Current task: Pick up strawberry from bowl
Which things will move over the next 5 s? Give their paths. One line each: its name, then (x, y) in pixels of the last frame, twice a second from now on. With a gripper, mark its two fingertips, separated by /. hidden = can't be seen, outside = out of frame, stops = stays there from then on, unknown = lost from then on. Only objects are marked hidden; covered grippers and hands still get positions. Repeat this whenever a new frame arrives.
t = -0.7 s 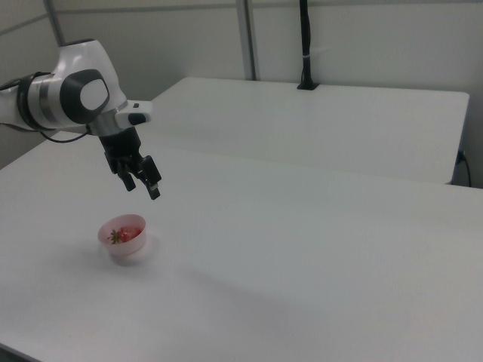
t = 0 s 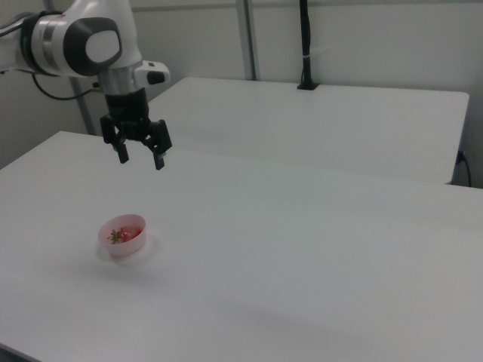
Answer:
red strawberry: (125, 235) (125, 235) (125, 235) (125, 235) (124, 234) (123, 233) (121, 231) (151, 215) (178, 215) (197, 234) (216, 253)
gripper: (160, 168)/(127, 163) (148, 182)/(116, 178) (130, 206)/(99, 205) (133, 226)/(110, 225) (136, 236)/(113, 235) (133, 241)/(117, 240) (132, 235)/(118, 234) (138, 213)/(124, 211) (219, 227)/(203, 224) (238, 264)/(219, 260) (229, 201)/(198, 193)

